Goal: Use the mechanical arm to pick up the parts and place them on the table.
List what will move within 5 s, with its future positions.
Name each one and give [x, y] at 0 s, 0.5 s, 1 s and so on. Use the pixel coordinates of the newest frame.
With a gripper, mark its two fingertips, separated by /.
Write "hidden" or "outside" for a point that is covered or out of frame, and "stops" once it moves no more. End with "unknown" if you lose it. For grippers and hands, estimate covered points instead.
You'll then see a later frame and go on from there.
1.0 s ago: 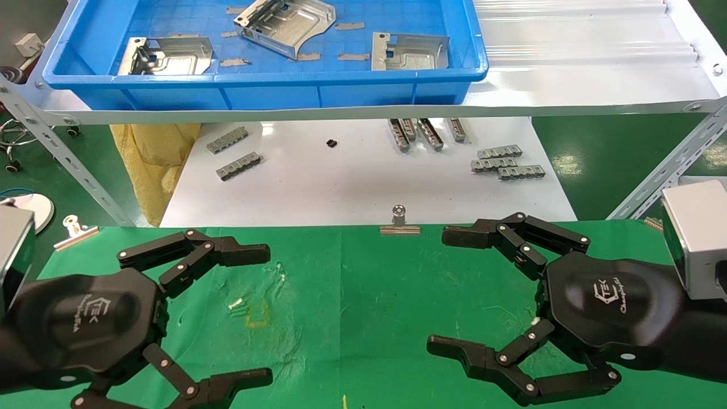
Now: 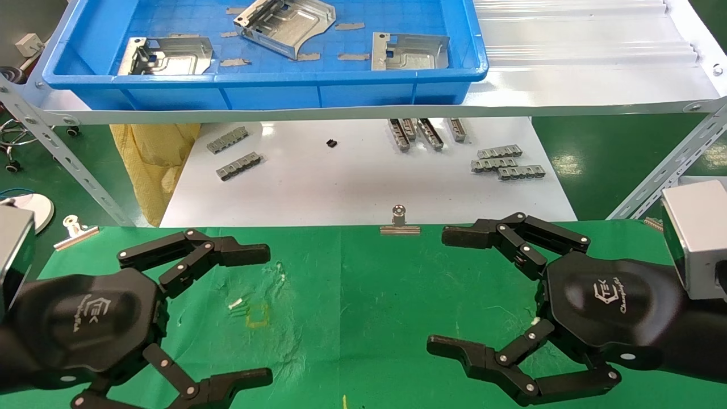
robot's left gripper: [267, 364]/[266, 263] [267, 364]/[266, 263] [267, 364]/[266, 263] [267, 364]/[266, 263] [267, 364]/[266, 263] [267, 364]/[266, 263] [271, 329]/[266, 236] [295, 70]/[263, 18] [293, 5]/outside [283, 14]/outside [278, 9]/outside
robot's right gripper: [471, 330]/[475, 246] [471, 330]/[475, 246] [471, 330]/[474, 246] [467, 324]/[470, 250] [457, 304]/[460, 262] [454, 288]/[455, 275] [454, 284]/[454, 279] [454, 284]/[454, 279] [454, 284]/[454, 279] [454, 291]/[456, 273] [460, 311]/[463, 257]

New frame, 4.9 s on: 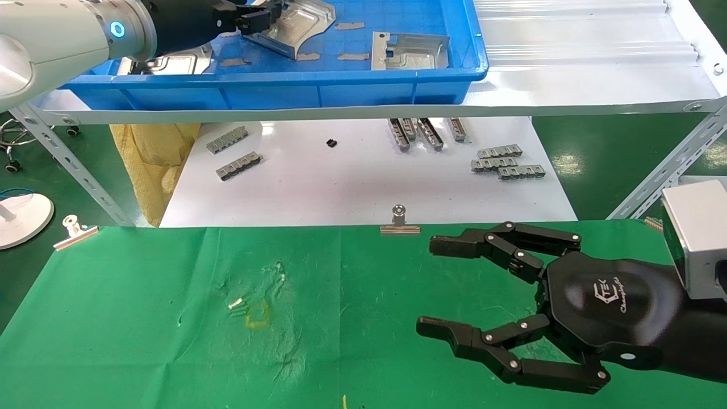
silver sheet-metal bracket: [286, 23] [286, 23] [300, 0] [282, 97] [266, 284] [264, 322] stops
robot's left gripper: [280, 10]/outside [275, 2]/outside outside [287, 41]/[283, 32] [275, 248]/[274, 239] [270, 285]/[270, 277] [266, 268]/[265, 254] [257, 263]/[248, 234] [256, 263]/[242, 219] [256, 258]/[240, 206] [258, 269]/[244, 208]
robot's right gripper: [458, 306]/[461, 261] [467, 324]/[471, 249] [471, 330]/[474, 246] stops

